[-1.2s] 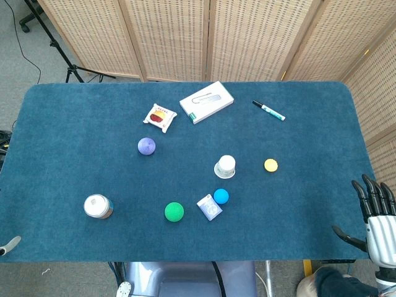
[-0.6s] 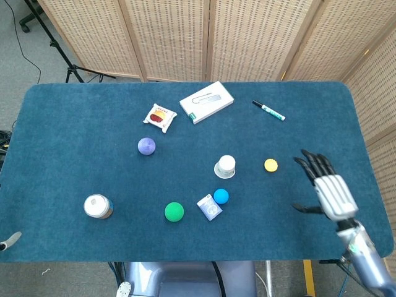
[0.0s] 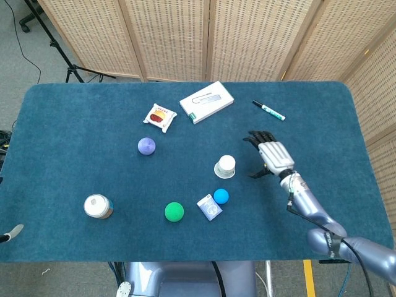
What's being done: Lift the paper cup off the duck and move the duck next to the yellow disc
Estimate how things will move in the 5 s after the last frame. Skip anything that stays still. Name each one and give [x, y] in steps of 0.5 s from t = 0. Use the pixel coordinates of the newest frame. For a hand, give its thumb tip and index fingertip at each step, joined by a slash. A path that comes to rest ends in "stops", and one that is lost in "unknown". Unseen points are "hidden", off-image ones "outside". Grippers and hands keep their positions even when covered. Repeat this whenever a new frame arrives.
white paper cup: [225, 167] [225, 167] [224, 166] [218, 164] [220, 191] [225, 225] [229, 227] stops
left robot hand: [23, 225]/[2, 178] [26, 223]/[7, 176] [26, 223]/[6, 176] [25, 224]/[7, 176] [28, 225]/[10, 177] [30, 226]/[14, 179] [28, 225]/[12, 178] [29, 225]/[12, 178] [27, 224]/[9, 176] stops
right robot hand: [249, 176]/[243, 139] [231, 176]/[226, 148] [224, 173]/[223, 153] [217, 171]/[216, 153] [222, 199]/[216, 180] [230, 235]/[218, 215] [236, 237]/[210, 200] [232, 190]/[221, 165] [224, 179]/[218, 161] [220, 176]/[218, 163] [223, 175]/[221, 163]

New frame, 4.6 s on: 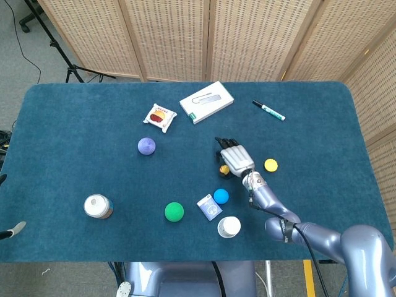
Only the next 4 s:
small yellow duck: [225, 170] [225, 169] [227, 164] [237, 159] [264, 160] [269, 163] stops
left robot hand: [25, 222]/[6, 174] [26, 223]/[9, 175] [27, 223]/[11, 175] [29, 223]/[13, 176] [35, 224]/[22, 177] stops
right robot hand: [220, 175]/[218, 163] [224, 175]/[222, 163] [229, 170]/[225, 159] [238, 166]/[234, 154] [265, 167]/[262, 155] [269, 170]/[267, 157] [270, 171]/[268, 159] [270, 171]/[269, 158] [276, 174]/[272, 148]

